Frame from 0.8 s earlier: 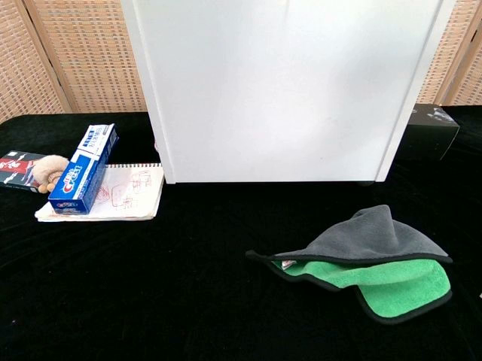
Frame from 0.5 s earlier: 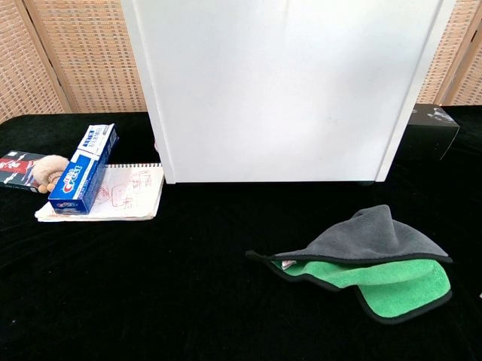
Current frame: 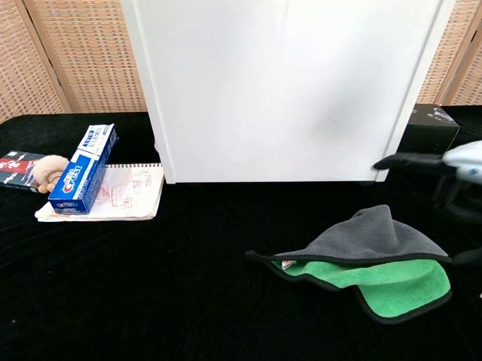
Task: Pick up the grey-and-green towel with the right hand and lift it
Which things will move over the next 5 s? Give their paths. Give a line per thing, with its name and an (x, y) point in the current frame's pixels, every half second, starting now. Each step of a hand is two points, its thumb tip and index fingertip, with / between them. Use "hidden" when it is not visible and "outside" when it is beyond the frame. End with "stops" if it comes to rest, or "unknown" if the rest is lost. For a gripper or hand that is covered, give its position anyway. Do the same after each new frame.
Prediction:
grey-and-green towel: (373, 262) (373, 262) (373, 262) (376, 267) (375, 260) (366, 218) (357, 168) (356, 128) (354, 131) (359, 126) (362, 127)
right robot hand: (453, 261)/(374, 167) (383, 294)/(304, 218) (359, 298)/(293, 228) (348, 286)/(314, 247) (345, 264)/(323, 233) (345, 192)/(329, 159) (345, 110)/(336, 76) (348, 46)/(343, 19) (344, 37)/(338, 15) (350, 32)/(343, 13) (353, 35)/(346, 16)

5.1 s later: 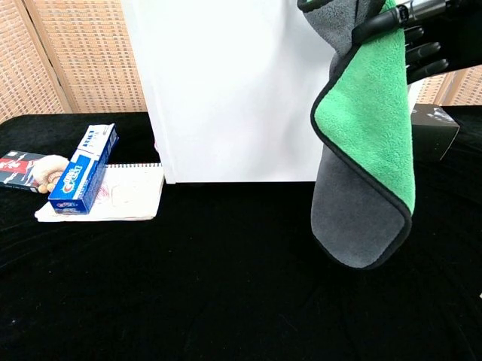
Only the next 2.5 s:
grey-and-green towel: (363, 128) (368, 134) (328, 165) (322, 161) (317, 157) (313, 154)
right robot hand: (354, 36)/(346, 17) (354, 47)/(346, 29) (347, 51)/(325, 55) outside outside outside

